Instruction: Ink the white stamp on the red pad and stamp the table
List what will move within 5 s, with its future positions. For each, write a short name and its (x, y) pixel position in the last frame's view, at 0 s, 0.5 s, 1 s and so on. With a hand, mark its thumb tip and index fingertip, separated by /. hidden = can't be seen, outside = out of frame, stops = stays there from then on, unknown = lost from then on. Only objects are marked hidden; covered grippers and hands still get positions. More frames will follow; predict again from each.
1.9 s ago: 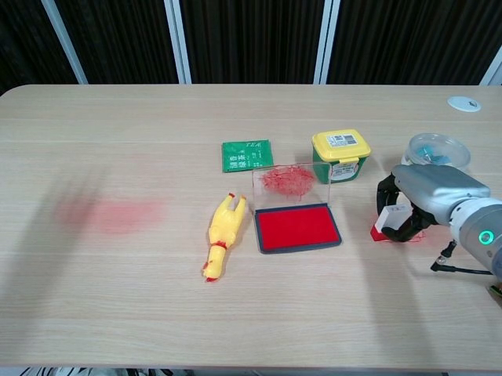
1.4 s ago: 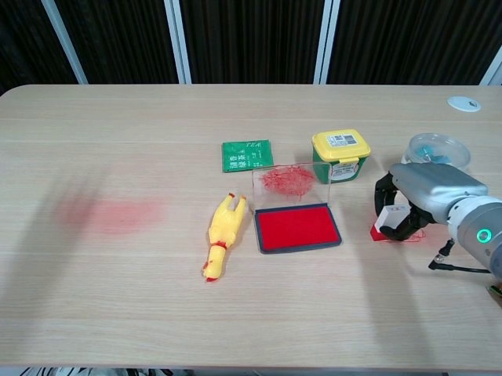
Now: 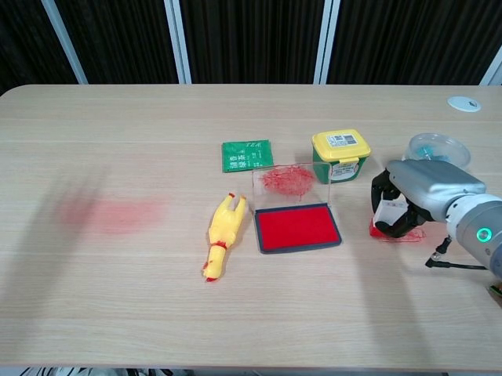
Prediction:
white stamp with red base: (388, 219) (362, 207) (323, 206) (302, 208) (289, 211) (285, 215) (287, 217) (289, 216) (292, 217) (295, 214) (298, 211)
five-fingered robot hand: (377, 225)/(376, 211) (351, 213)/(350, 201) (312, 213)/(311, 200) (291, 216)/(290, 202) (278, 218)/(277, 205) (275, 222)/(274, 208) (276, 224)/(275, 210) (279, 223)/(278, 209) (281, 224)/(280, 210) (284, 222)/(283, 207) (287, 218)/(286, 204)

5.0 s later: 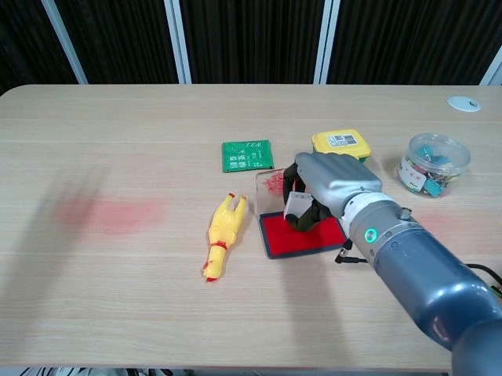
white stamp with red base: (298, 211) (340, 201) (379, 209) (387, 217) stops
five-fingered robot hand: (287, 218)/(286, 204) (330, 208)/(330, 193) (368, 215)/(368, 201) (377, 222)/(377, 209) (379, 222)/(379, 210) (380, 225)/(379, 212) (380, 227)/(379, 214) (379, 228)/(378, 214) (379, 230)/(375, 212) (379, 236)/(371, 196) (398, 233)/(380, 155)

